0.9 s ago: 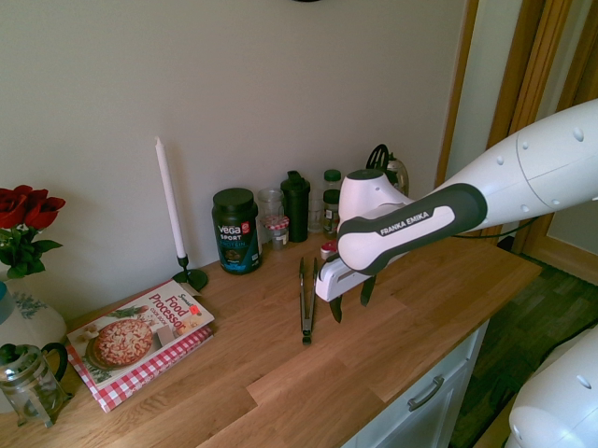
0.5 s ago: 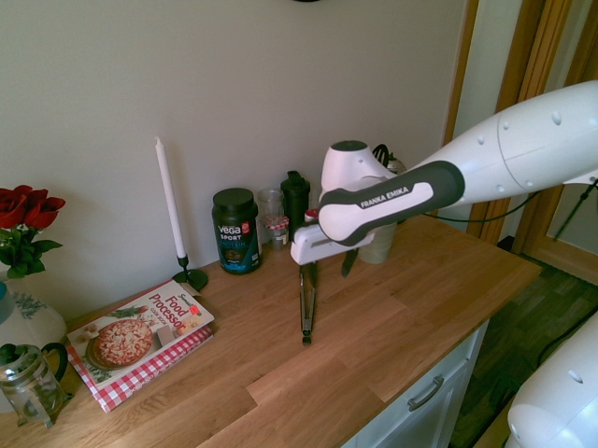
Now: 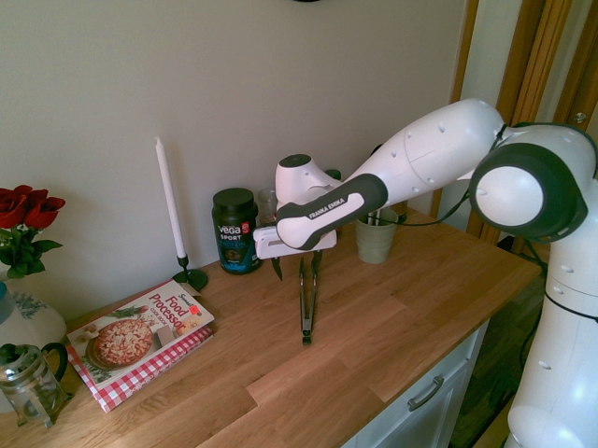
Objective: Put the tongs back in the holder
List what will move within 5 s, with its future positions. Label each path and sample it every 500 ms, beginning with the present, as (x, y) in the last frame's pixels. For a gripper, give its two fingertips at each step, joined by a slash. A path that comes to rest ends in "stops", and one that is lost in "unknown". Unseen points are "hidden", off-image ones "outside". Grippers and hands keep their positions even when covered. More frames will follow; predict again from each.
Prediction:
metal tongs with black tips: (307, 300) (307, 300) (305, 300) (302, 300) (298, 296) (304, 246) (322, 203) (377, 158) (376, 181) (373, 203) (367, 214)
robot gripper: (281, 280)/(314, 275) (274, 289)/(305, 286) (280, 287)/(301, 285) (288, 288)/(296, 287) (288, 281)/(294, 280) (295, 232)/(300, 231) (315, 189)/(320, 189) (368, 144)/(374, 143) (368, 169)/(374, 168) (362, 191)/(368, 191) (357, 201)/(367, 199)

